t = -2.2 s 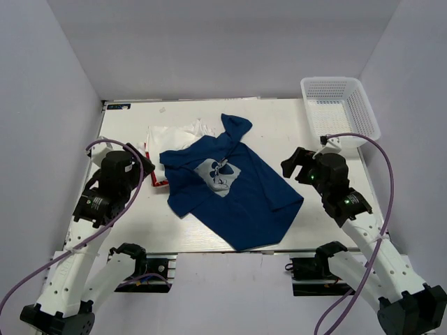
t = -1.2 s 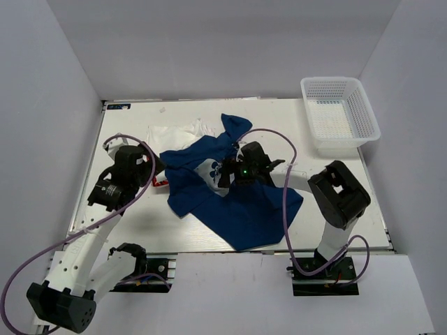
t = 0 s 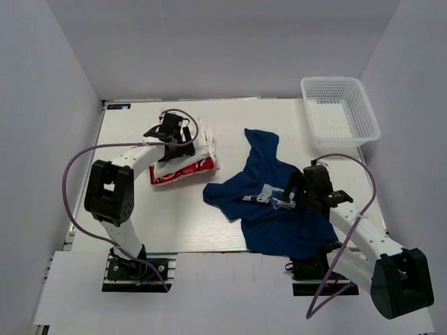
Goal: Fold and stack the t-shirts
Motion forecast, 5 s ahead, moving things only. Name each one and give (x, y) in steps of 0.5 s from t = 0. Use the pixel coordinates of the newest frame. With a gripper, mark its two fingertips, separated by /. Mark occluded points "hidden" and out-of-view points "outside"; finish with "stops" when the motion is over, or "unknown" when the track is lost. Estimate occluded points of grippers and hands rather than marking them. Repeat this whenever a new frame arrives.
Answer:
navy blue t-shirt: (273, 204) (273, 204) (273, 204) (273, 204) (273, 204) (272, 201) (261, 184) (242, 167) (231, 163) stops
stack of folded white and red t-shirts: (182, 151) (160, 129) (132, 110) (126, 108) stops
robot's left gripper: (168, 158)/(189, 153) (147, 127)/(167, 127) (111, 108)/(131, 111) (113, 104)/(134, 107) (203, 138)/(220, 148) (230, 181)/(241, 190) (214, 164)/(214, 164) (183, 148)/(183, 148) (164, 161)/(185, 153) (167, 186)/(186, 177) (175, 178)/(176, 178)
robot's right gripper: (284, 194)/(303, 201) (286, 182)/(306, 189) (278, 174)/(298, 180) (277, 165)/(296, 170) (290, 191)/(311, 198) (296, 204)/(314, 211) (292, 178)/(292, 178) (267, 138)/(283, 137) (273, 177)/(292, 177) (272, 188)/(291, 191) (276, 188)/(280, 189)

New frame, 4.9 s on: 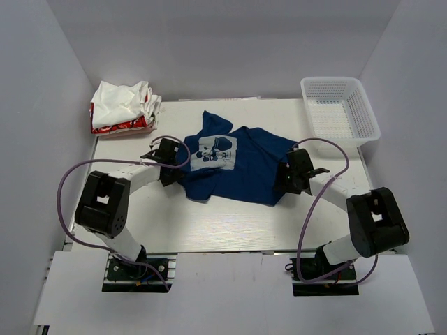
navy blue t-shirt: (231, 163) (228, 152) (218, 152) (220, 163) (228, 176) (225, 176) (225, 177) (225, 185) (224, 193) (224, 197) (224, 197)
robot's left gripper: (172, 182)/(178, 179) (168, 154)/(168, 154) (152, 133)/(152, 133) (115, 126)/(115, 126) (171, 137)/(191, 129) (165, 157)/(185, 150) (159, 187)/(178, 177) (162, 223)/(180, 209) (181, 179)/(201, 174) (199, 173)/(203, 173) (206, 160)/(206, 160)
robot's right gripper: (274, 188)/(284, 189) (281, 177)/(281, 177) (309, 144)/(309, 144) (344, 142)/(344, 142) (295, 152)/(308, 155) (283, 163)/(304, 167) (265, 191)/(284, 192) (279, 201)/(299, 206) (280, 169)/(301, 175) stops

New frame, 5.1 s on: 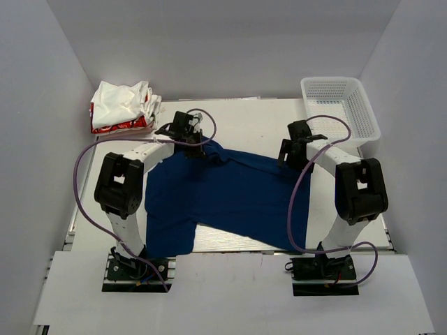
navy blue t-shirt: (224, 197) (223, 193) (224, 186) (226, 178) (226, 178) (225, 172) (224, 164) (223, 160) stops
robot's left gripper: (207, 157)/(207, 157) (208, 140)/(208, 140) (205, 98)/(206, 98) (194, 110)/(211, 109) (182, 130)/(200, 127) (171, 141)/(189, 135) (169, 137)/(186, 130) (178, 126)/(195, 121) (161, 172)/(180, 162) (163, 223)/(181, 210) (177, 230)/(179, 228)
robot's right gripper: (282, 168)/(301, 172) (289, 168)/(289, 168) (291, 140)/(291, 140) (273, 131)/(291, 137) (261, 149)/(279, 153) (265, 141)/(283, 143) (266, 123)/(283, 127) (273, 137)/(292, 141) (280, 168)/(299, 176) (296, 181)/(313, 193) (300, 190)/(318, 203)

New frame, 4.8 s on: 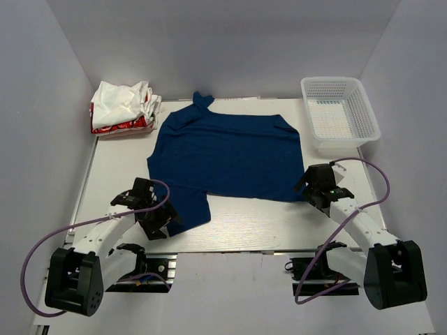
navy blue t-shirt: (223, 159) (223, 159) (224, 157) (225, 152) (224, 144) (224, 141) (224, 140) (224, 146) (226, 182) (226, 198) (226, 198)
robot's left gripper: (167, 236)/(183, 223) (180, 227)/(180, 227) (182, 212)/(182, 212) (190, 166)/(190, 166) (188, 126)/(188, 126) (187, 112)/(187, 112) (174, 127)/(190, 120) (172, 146)/(188, 138) (164, 205)/(180, 191) (158, 164)/(176, 152) (184, 150)/(184, 150)
robot's right gripper: (298, 189)/(316, 202) (298, 191)/(309, 199) (300, 198)/(300, 198) (298, 179)/(298, 179) (295, 155)/(295, 155) (290, 144)/(298, 148) (273, 143)/(292, 150) (267, 146)/(284, 153) (279, 186)/(296, 195) (279, 179)/(299, 184) (284, 183)/(305, 188)

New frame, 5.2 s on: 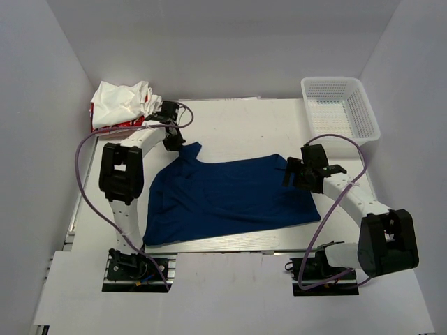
navy blue t-shirt: (226, 198) (219, 193) (219, 188) (219, 188) (218, 188) stops
robot's left gripper: (179, 149)/(179, 149) (188, 133)/(188, 133) (192, 147)/(212, 141) (183, 146)/(202, 139) (171, 156)/(189, 147) (154, 163)/(172, 153) (158, 144)/(176, 134) (165, 144)/(182, 135) (172, 132)/(183, 128) (178, 133)/(178, 133) (172, 135)/(172, 135)
robot's right gripper: (284, 184)/(305, 188) (283, 186)/(304, 190) (283, 185)/(304, 189) (276, 185)/(296, 189) (273, 185)/(292, 190) (274, 185)/(293, 192) (280, 180)/(300, 185) (263, 154)/(283, 152) (265, 153)/(281, 149) (277, 149)/(277, 149) (279, 150)/(279, 150)

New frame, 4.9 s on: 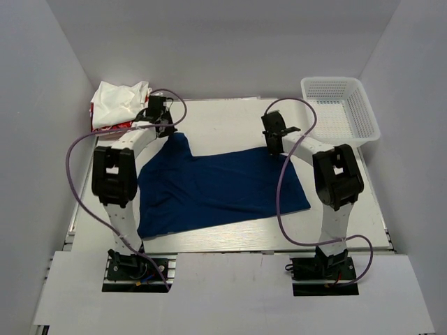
navy blue t-shirt: (216, 188) (218, 192) (222, 198) (223, 199) (223, 199) (223, 199) (223, 199) (224, 199) (226, 198) (227, 197) (230, 193)
robot's left gripper: (172, 132)/(172, 132) (170, 167)/(170, 167) (173, 205)/(173, 205) (168, 218)/(185, 207) (161, 194)/(180, 181) (148, 195)/(160, 185) (155, 191)/(155, 191) (144, 198)/(144, 198) (135, 210)/(148, 196) (155, 191)/(171, 176) (173, 194)/(189, 180)
robot's right gripper: (278, 150)/(278, 150) (283, 151)/(283, 151) (288, 163)/(288, 163) (283, 169)/(305, 169) (257, 174)/(276, 171) (256, 177)/(275, 175) (256, 175)/(275, 174) (258, 171)/(277, 172) (259, 171)/(278, 172) (261, 164)/(281, 164) (264, 169)/(283, 169)

